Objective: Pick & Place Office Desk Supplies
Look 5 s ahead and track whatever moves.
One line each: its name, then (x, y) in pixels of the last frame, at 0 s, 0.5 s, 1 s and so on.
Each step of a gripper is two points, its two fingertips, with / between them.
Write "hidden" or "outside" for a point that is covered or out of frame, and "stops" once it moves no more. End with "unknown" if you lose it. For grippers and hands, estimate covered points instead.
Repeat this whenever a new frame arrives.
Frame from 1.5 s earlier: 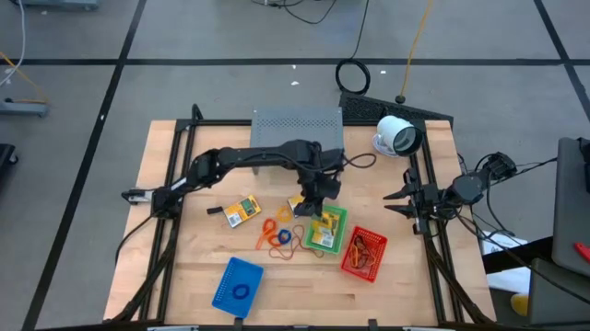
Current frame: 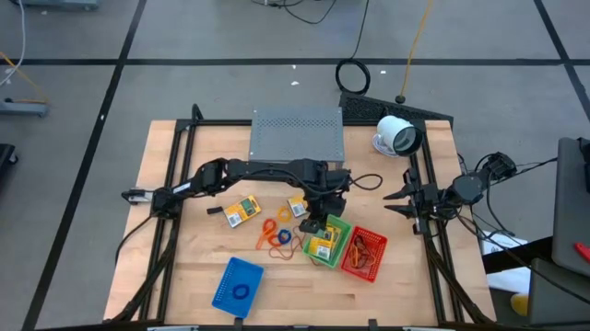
robot's left gripper: (323, 231)/(323, 232) (330, 226)/(327, 233) (330, 215)/(328, 226) (301, 214)/(303, 226) (287, 216)/(294, 224) (283, 230)/(292, 236) (275, 231)/(285, 237) (274, 231)/(284, 237) (277, 234)/(286, 239) (287, 233)/(290, 235) (290, 233)/(291, 234)

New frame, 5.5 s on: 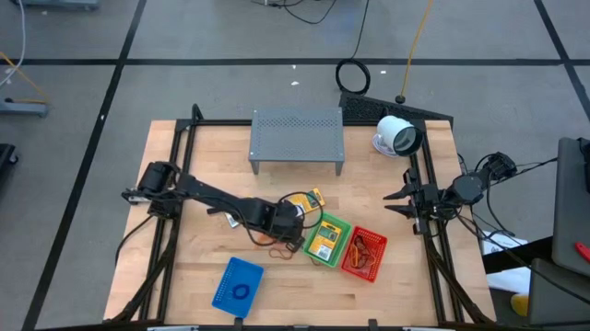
robot's left gripper: (290, 231)/(291, 231) (271, 236)/(271, 236) (243, 271)/(243, 271) (242, 273)/(244, 274) (240, 273)/(246, 279) (249, 267)/(254, 276) (278, 239)/(279, 247) (295, 227)/(296, 235) (288, 230)/(292, 238) stops

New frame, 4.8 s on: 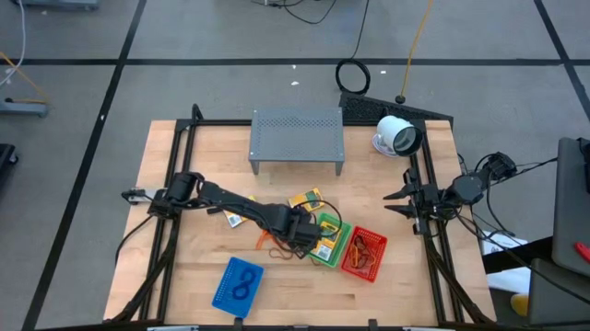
red tape roll: (279, 238) (279, 238) hidden hidden hidden hidden hidden (238, 234) (242, 263) (241, 278) (243, 277)
robot's left gripper: (289, 229)/(295, 236) (285, 230)/(291, 237) (288, 232)/(294, 239) (290, 233)/(291, 233) (296, 233)/(296, 233) (304, 223)/(304, 223) (272, 218)/(272, 219) (248, 218)/(248, 219) (243, 262)/(243, 262) (237, 284)/(237, 285) (243, 277)/(242, 279)

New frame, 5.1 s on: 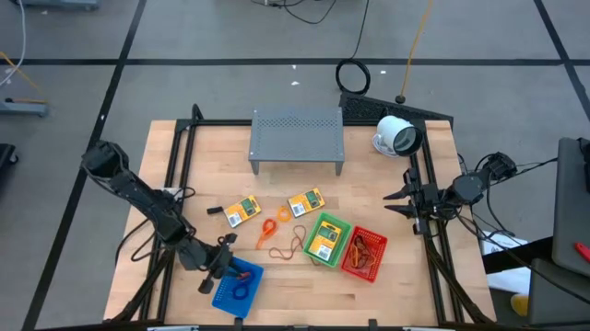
robot's left gripper: (243, 276)/(242, 280) (249, 269)/(244, 282) (249, 232)/(250, 246) (264, 225)/(267, 235) (275, 222)/(279, 231) stops

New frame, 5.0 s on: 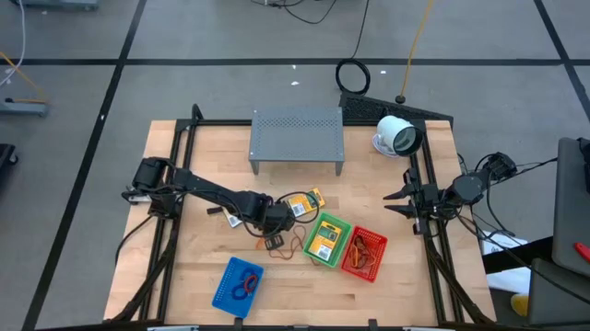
orange rubber band: (266, 234) hidden hidden hidden hidden (365, 248) stops
robot's left gripper: (274, 223)/(277, 229) (276, 229)/(277, 229) (276, 229)/(276, 230) (301, 243)/(301, 243) (358, 256)/(358, 256) (371, 249)/(371, 249) (369, 244)/(369, 245) (369, 245)/(368, 252) (350, 250)/(347, 262) (306, 244)/(303, 257) (280, 258)/(278, 271)

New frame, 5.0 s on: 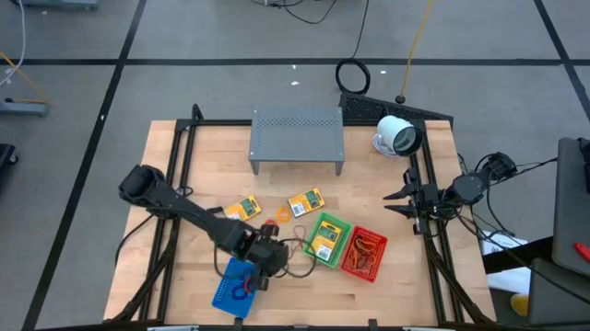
brown rubber band: (291, 246) (291, 246) (291, 246) (291, 246) (291, 246) (291, 246) (292, 245) (292, 245) (295, 246) hidden (354, 261)
robot's left gripper: (280, 258)/(278, 271) (279, 255)/(277, 267) (285, 252)/(283, 264) (284, 253)/(284, 264) (282, 252)/(283, 263) (281, 257)/(281, 262) (281, 255)/(281, 256) (280, 241)/(280, 241) (299, 237)/(299, 237) (338, 246)/(338, 246) (367, 261)/(367, 261)

